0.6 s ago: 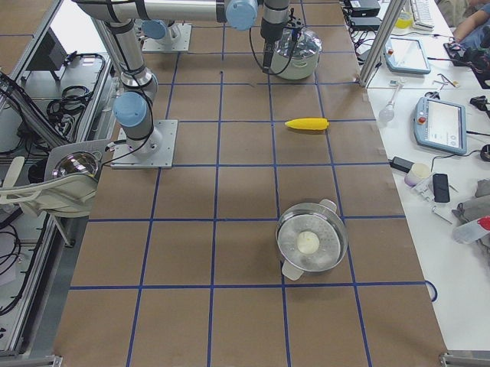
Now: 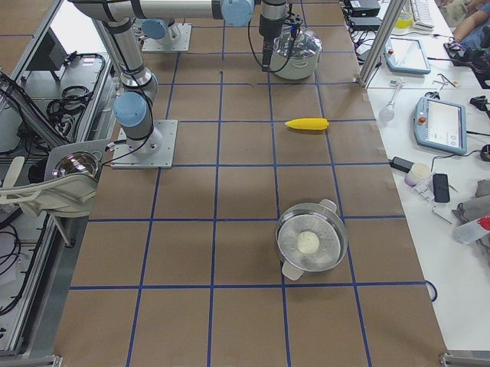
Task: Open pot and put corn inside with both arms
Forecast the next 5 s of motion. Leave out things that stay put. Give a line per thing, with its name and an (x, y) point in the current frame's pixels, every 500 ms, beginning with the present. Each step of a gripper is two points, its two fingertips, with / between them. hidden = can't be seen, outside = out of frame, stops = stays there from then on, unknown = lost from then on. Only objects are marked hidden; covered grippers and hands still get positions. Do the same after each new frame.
glass pot lid: (296, 42) (296, 42) (296, 42) (296, 42) (296, 42) (296, 42) (296, 42) (296, 42) (296, 42) (296, 41) (295, 25)
right gripper: (265, 71)/(265, 64) (265, 71)/(265, 64) (264, 71)/(264, 64) (265, 72)/(265, 65) (266, 74)/(266, 67) (270, 79)/(270, 72) (282, 92)/(282, 85) (293, 105)/(293, 98) (299, 117)/(299, 110) (305, 127)/(304, 120) (307, 121)/(307, 114)

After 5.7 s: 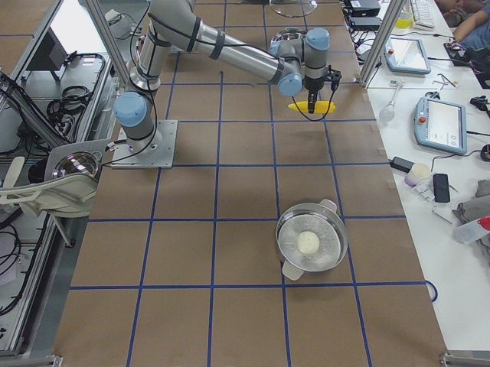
yellow corn cob: (312, 107) (306, 76) (305, 54) (305, 38) (301, 44) (296, 52) (296, 53) stops
right gripper: (311, 112)/(310, 106) (305, 82)/(304, 75) (303, 60)/(302, 53) (303, 43)/(302, 37) (300, 45)/(299, 39) (297, 47)/(296, 41) (290, 55)/(290, 49) (284, 63)/(283, 57) (277, 71)/(277, 64) (270, 72)/(270, 66) (262, 73)/(262, 66)

